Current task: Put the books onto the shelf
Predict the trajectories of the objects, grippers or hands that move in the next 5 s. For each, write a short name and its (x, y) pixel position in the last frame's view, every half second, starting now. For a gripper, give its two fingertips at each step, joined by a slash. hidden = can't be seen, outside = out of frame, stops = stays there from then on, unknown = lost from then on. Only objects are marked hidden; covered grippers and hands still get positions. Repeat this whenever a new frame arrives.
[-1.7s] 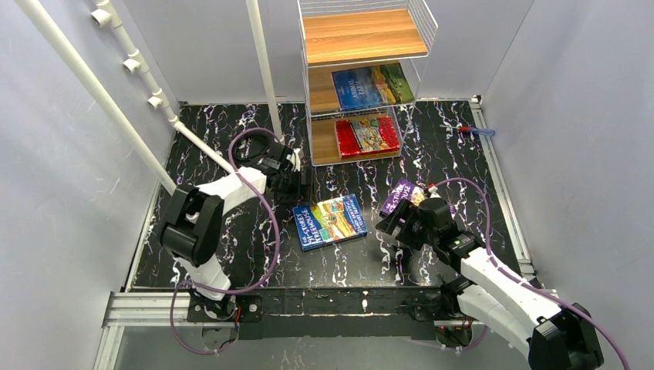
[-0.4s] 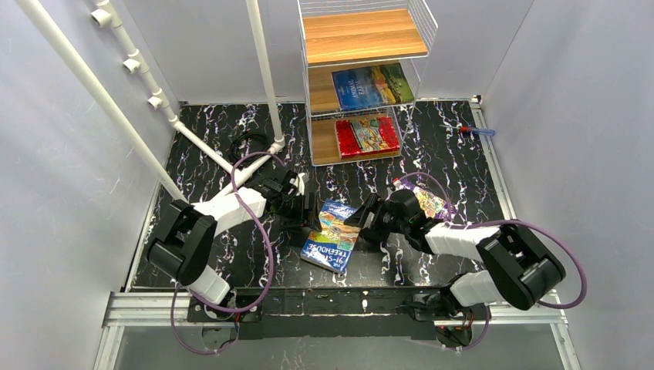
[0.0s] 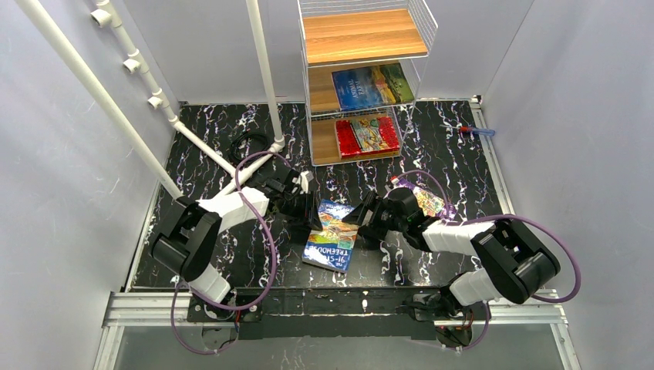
blue Treehouse book: (332, 236) (333, 234) (332, 233) (330, 233) (332, 228) (331, 224) (329, 222) (339, 191) (337, 155) (356, 129) (368, 111)
robot's left gripper: (314, 229)/(322, 228) (321, 224)/(327, 223) (324, 223)/(326, 223) (315, 223)/(317, 223) (322, 218)/(324, 218) (323, 215)/(324, 215) (309, 214)/(325, 208) (262, 191)/(289, 185) (254, 197)/(282, 191) (254, 201)/(283, 195) (256, 203)/(283, 197)
robot's right gripper: (343, 219)/(358, 230) (343, 219)/(357, 229) (341, 217)/(357, 228) (351, 234)/(365, 244) (343, 226)/(349, 235) (340, 227)/(342, 231) (338, 226)/(339, 228) (351, 194)/(352, 195) (346, 162)/(347, 165) (365, 130)/(367, 134) (374, 117)/(375, 122)

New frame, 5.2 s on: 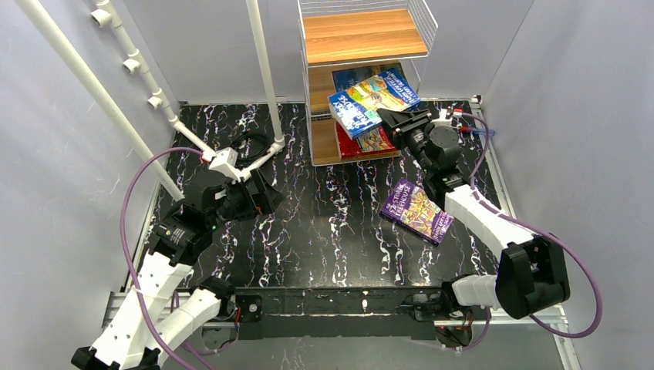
blue Treehouse book: (373, 103) (375, 96) (377, 88) (376, 86) (375, 85) (375, 85) (377, 84) (376, 85) stops
robot's right gripper: (380, 110)/(380, 115) (388, 96)/(388, 101) (382, 95)/(382, 101) (380, 90)/(380, 96) (379, 92)/(379, 98) (379, 92)/(379, 98) (380, 90)/(379, 96) (383, 76)/(380, 99) (385, 80)/(384, 106) (385, 82)/(385, 107) (384, 90)/(385, 110)

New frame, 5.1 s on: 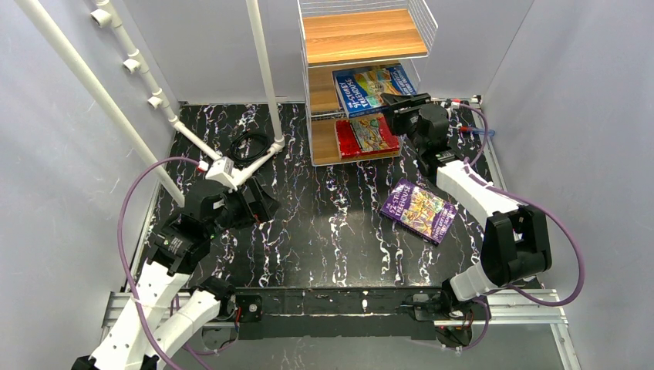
robot's left gripper: (252, 210)/(279, 202) (251, 210)/(279, 203) (247, 213)/(275, 206) (246, 213)/(275, 206) (246, 213)/(274, 205) (247, 213)/(275, 206) (248, 219)/(275, 211) (248, 223)/(275, 215) stops
robot's right gripper: (384, 95)/(385, 109) (386, 100)/(386, 106) (386, 92)/(385, 98) (386, 91)/(385, 97) (389, 79)/(385, 101) (390, 81)/(386, 105) (394, 108)/(402, 128) (404, 133)/(425, 143) (382, 129)/(385, 130) (373, 113)/(374, 114) (370, 103)/(371, 104)

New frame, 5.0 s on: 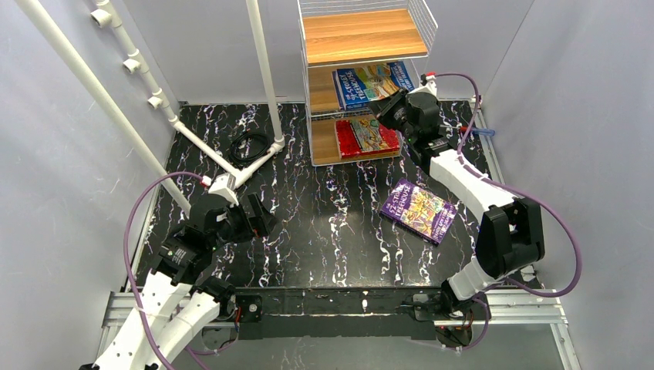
purple Treehouse book: (418, 212) (418, 212) (418, 212) (418, 212) (405, 218) (372, 236) (357, 243) (357, 243) (352, 240) stops
robot's left gripper: (249, 224)/(277, 218) (247, 225)/(275, 219) (246, 225)/(274, 219) (248, 229)/(275, 221) (252, 230)/(278, 219) (258, 226)/(283, 216) (282, 231)/(307, 226) (303, 218)/(327, 217) (314, 224)/(335, 223) (319, 248)/(338, 250) (322, 235)/(339, 234)
robot's right gripper: (370, 103)/(371, 104) (370, 100)/(370, 101) (381, 106)/(385, 108) (455, 161)/(474, 175) (430, 180)/(450, 194) (331, 216)/(350, 211) (372, 208)/(398, 212) (382, 246)/(403, 258) (363, 235)/(383, 249) (368, 207)/(390, 219) (364, 233)/(380, 244)

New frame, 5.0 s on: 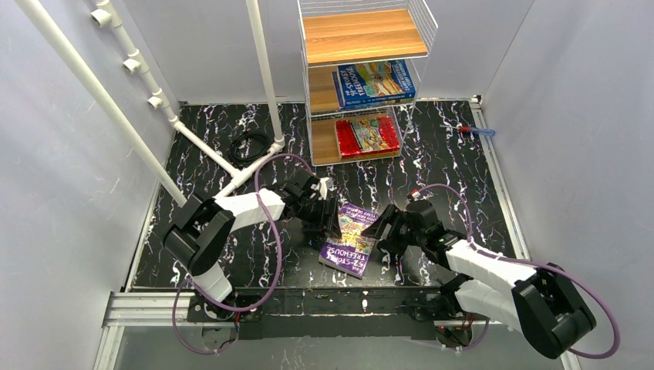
purple Treehouse book: (350, 240) (348, 239) (349, 234) (348, 228) (345, 229) (344, 226) (347, 196) (356, 113) (376, 53) (381, 35) (380, 25)
robot's left gripper: (325, 236)/(340, 236) (330, 240)/(338, 239) (334, 232)/(336, 232) (329, 227)/(331, 227) (328, 229)/(329, 229) (324, 228)/(328, 227) (271, 196)/(296, 195) (252, 202)/(279, 199) (246, 206)/(274, 203) stops
robot's right gripper: (363, 233)/(378, 244) (357, 229)/(371, 240) (355, 231)/(371, 243) (353, 238)/(363, 247) (356, 233)/(361, 239) (354, 231)/(356, 233) (357, 202)/(359, 203) (361, 110)/(364, 111) (371, 70)/(373, 75) (383, 45)/(383, 50) (377, 36)/(376, 42)

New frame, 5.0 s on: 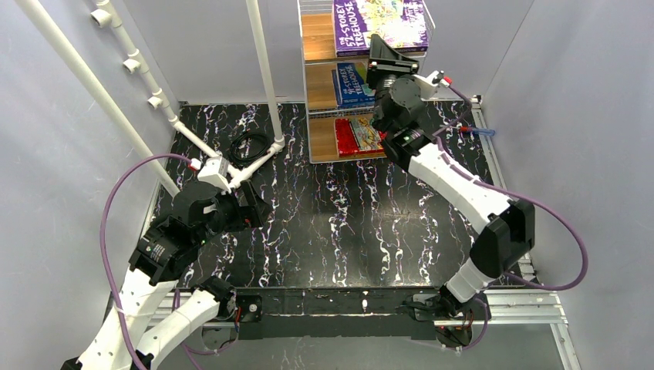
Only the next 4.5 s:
robot's right gripper: (376, 36)/(375, 42) (373, 43)/(372, 49) (382, 34)/(381, 40) (390, 16)/(381, 44) (391, 15)/(384, 47) (388, 15)/(382, 50) (392, 17)/(385, 53) (391, 31)/(386, 67) (395, 69)/(398, 98) (376, 56)/(382, 64)

